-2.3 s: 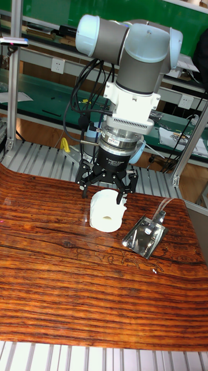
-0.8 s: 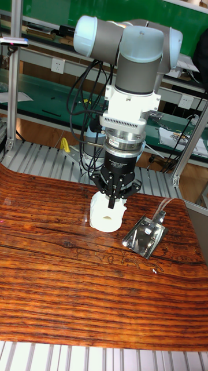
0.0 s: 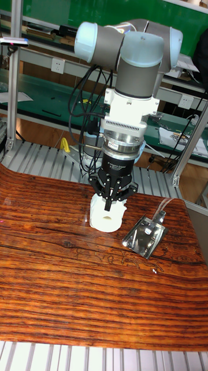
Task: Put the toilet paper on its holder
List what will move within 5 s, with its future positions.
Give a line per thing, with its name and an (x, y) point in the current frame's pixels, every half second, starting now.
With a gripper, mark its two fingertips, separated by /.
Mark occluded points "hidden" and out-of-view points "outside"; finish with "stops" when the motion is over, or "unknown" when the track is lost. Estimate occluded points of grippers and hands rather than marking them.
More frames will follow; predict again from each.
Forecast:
black two-finger gripper: (106, 210)/(109, 211) (103, 209)/(110, 210) (101, 207)/(111, 209) (94, 204)/(116, 208) (92, 203)/(117, 207) (97, 205)/(112, 207) (103, 207)/(108, 208) (102, 205)/(104, 206) (99, 202)/(101, 203) (98, 198)/(101, 199) (99, 193)/(101, 194)

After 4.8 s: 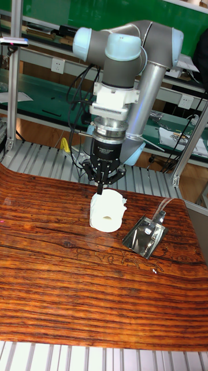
black two-finger gripper: (98, 194)/(100, 195) (100, 192)/(103, 193) (101, 190)/(103, 190) (99, 188)/(102, 188) (99, 187)/(101, 188) (101, 188)/(104, 189) (102, 188)/(109, 189) (102, 187)/(116, 190) (104, 187)/(118, 189) (106, 185)/(115, 187) (108, 184)/(113, 185)

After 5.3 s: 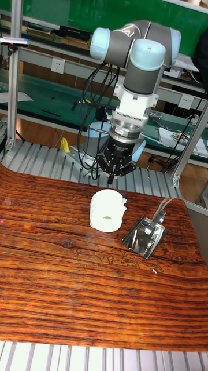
black two-finger gripper: (109, 184)/(111, 184) (107, 183)/(110, 184) (105, 184)/(114, 185) (103, 184)/(121, 187) (102, 186)/(125, 189) (99, 189)/(124, 194) (97, 193)/(124, 198) (97, 194)/(125, 199) (97, 195)/(125, 200) (96, 196)/(123, 201) (96, 198)/(122, 202)

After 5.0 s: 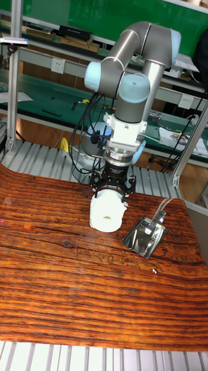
white toilet paper roll: (107, 211) (107, 211) (106, 210) (104, 209) (103, 209) (101, 207) (97, 207) (89, 206) (81, 206) (80, 207) (79, 209)
black two-finger gripper: (96, 198)/(122, 202) (95, 198)/(121, 202) (95, 198)/(119, 202) (99, 196)/(113, 199) (99, 194)/(113, 198) (98, 191)/(111, 196) (93, 188)/(107, 195) (86, 187)/(99, 195) (78, 186)/(91, 194) (76, 187)/(90, 195) (75, 189)/(89, 196)

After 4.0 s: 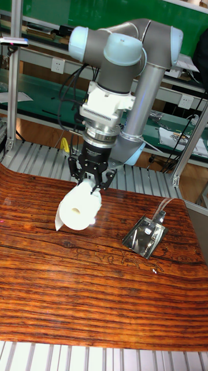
white toilet paper roll: (81, 206) (80, 207) (79, 209) (82, 211) (91, 215) (103, 221) (107, 224) (109, 225) (112, 227) (116, 230) (118, 231)
black two-finger gripper: (78, 186)/(91, 194) (76, 187)/(90, 195) (75, 189)/(89, 196) (77, 191)/(92, 198) (87, 195)/(102, 203) (99, 201)/(114, 208) (103, 203)/(118, 211) (106, 205)/(121, 213) (108, 206)/(123, 215) (113, 209)/(128, 218) (115, 210)/(129, 220)

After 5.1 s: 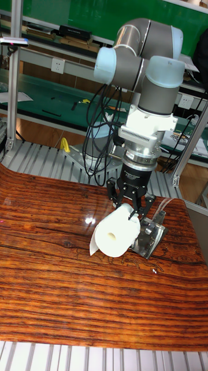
white toilet paper roll: (118, 231) (116, 230) (115, 229) (119, 231) (127, 237) (134, 243) (137, 253) (136, 257) (135, 261) (134, 265) (133, 261)
black two-finger gripper: (115, 210)/(129, 220) (113, 210)/(127, 218) (111, 210)/(126, 217) (115, 213)/(130, 219) (122, 217)/(138, 224) (128, 223)/(144, 230) (130, 233)/(147, 240) (130, 237)/(146, 244) (129, 241)/(145, 248) (128, 245)/(144, 252) (128, 241)/(143, 250)

